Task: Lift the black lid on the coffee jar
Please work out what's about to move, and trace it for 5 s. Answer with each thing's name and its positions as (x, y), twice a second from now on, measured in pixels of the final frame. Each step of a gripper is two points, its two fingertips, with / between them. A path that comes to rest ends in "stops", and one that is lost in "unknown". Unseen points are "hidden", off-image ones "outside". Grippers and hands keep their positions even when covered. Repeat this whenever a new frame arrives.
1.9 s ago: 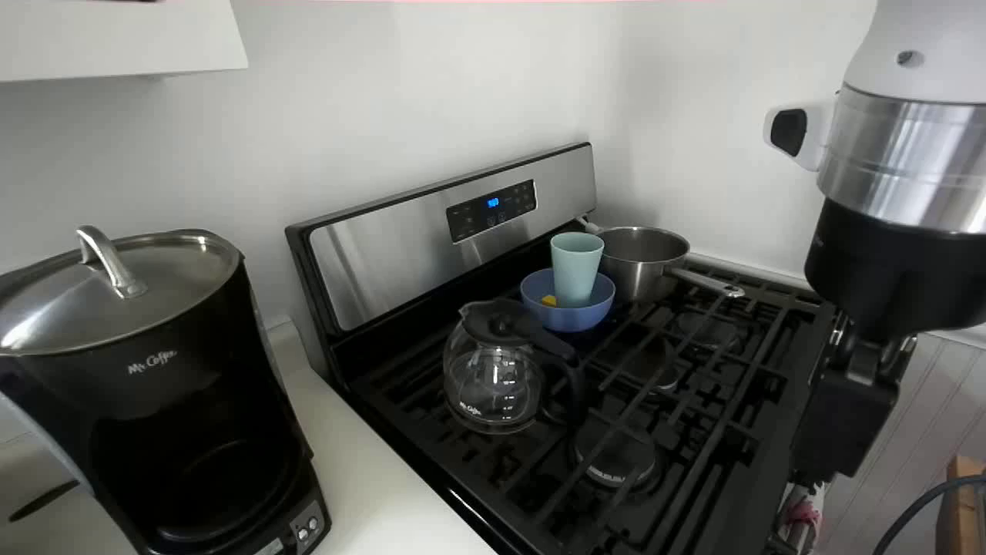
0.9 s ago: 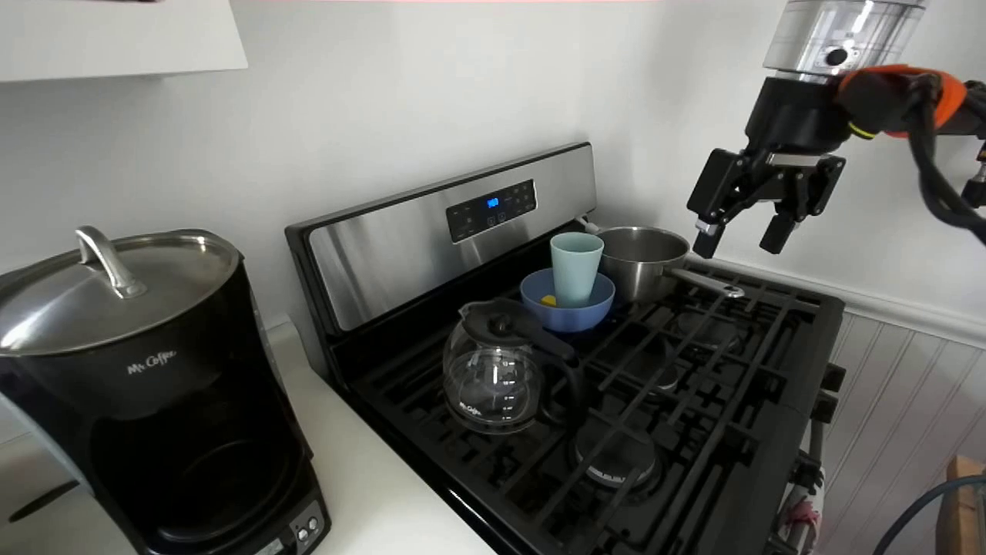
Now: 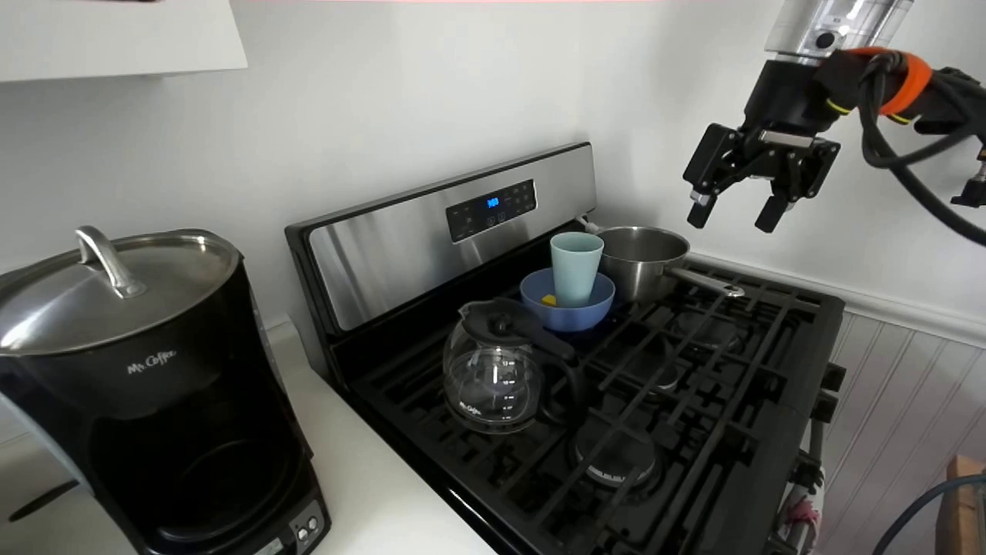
gripper: (760, 230)/(697, 227) (728, 197)/(666, 188) (713, 195)/(654, 190) (713, 196)/(654, 191) (711, 197)/(651, 194) (680, 195)/(622, 198) (665, 203)/(608, 210) (654, 204)/(597, 212) (582, 225)/(521, 237) (542, 254)/(485, 271) (533, 267)/(479, 284)

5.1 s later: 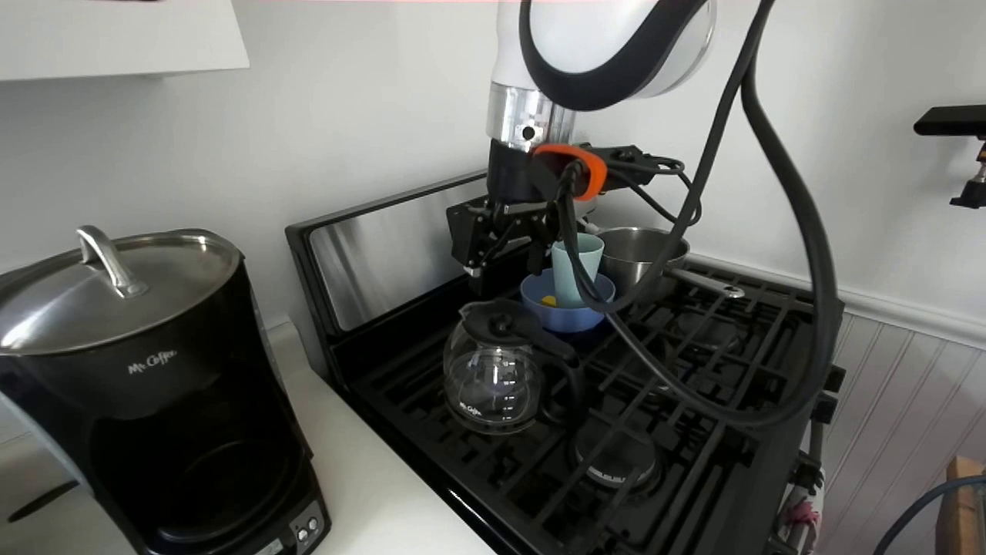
gripper: (532, 272)/(478, 290) (531, 303)/(480, 322) (508, 310)/(481, 319) (502, 316)/(476, 325) (503, 318)/(475, 328) (495, 311)/(481, 317) (481, 288)/(480, 288) (508, 283)/(481, 298) (528, 277)/(479, 305) (524, 268)/(465, 283) (531, 274)/(469, 285)

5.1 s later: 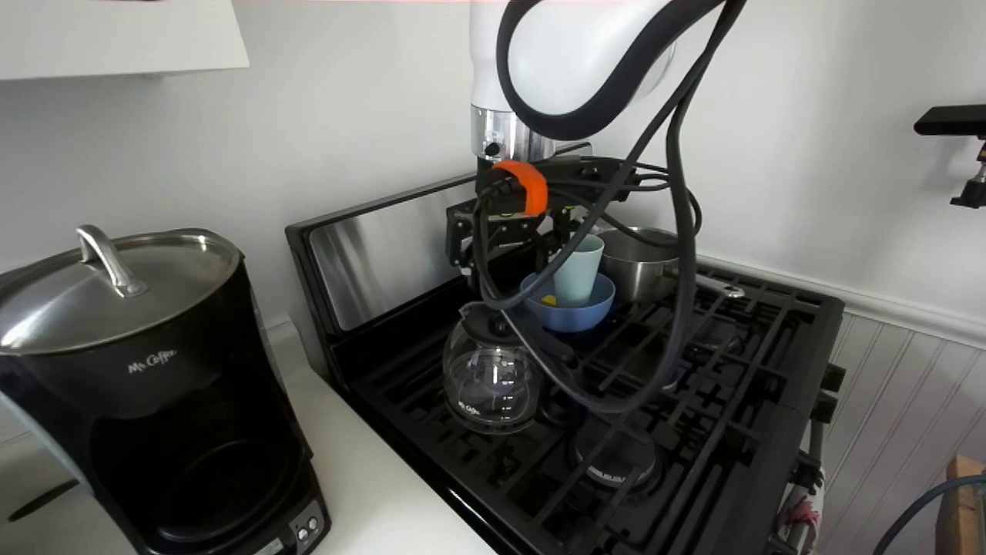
black carafe lid: (502, 324) (502, 324) (502, 324) (502, 324) (501, 323) (501, 322) (510, 325) (523, 305) (529, 294) (549, 291) (570, 288)
gripper: (537, 277)/(474, 288) (549, 283)/(483, 292) (551, 296)/(486, 297) (541, 314)/(482, 306) (537, 312)/(482, 302) (534, 314)/(481, 303) (546, 307)/(489, 303) (570, 298)/(509, 305) (582, 288)/(518, 298) (609, 277)/(540, 289) (613, 299)/(571, 306)

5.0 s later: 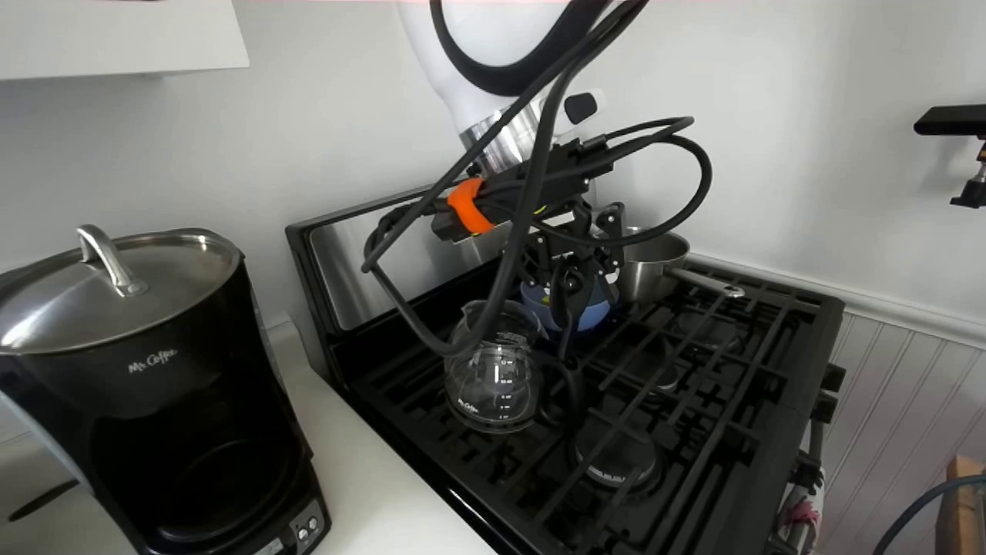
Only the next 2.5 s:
black carafe lid: (570, 288) (572, 285) (572, 282) (568, 290) (564, 294) (614, 300)
glass coffee carafe: (505, 368) (524, 368) (535, 368) stops
gripper: (613, 299)/(571, 306) (587, 300)/(577, 302) (584, 293)/(574, 294) (587, 292)/(567, 293) (625, 286)/(565, 293) (674, 279)/(591, 289)

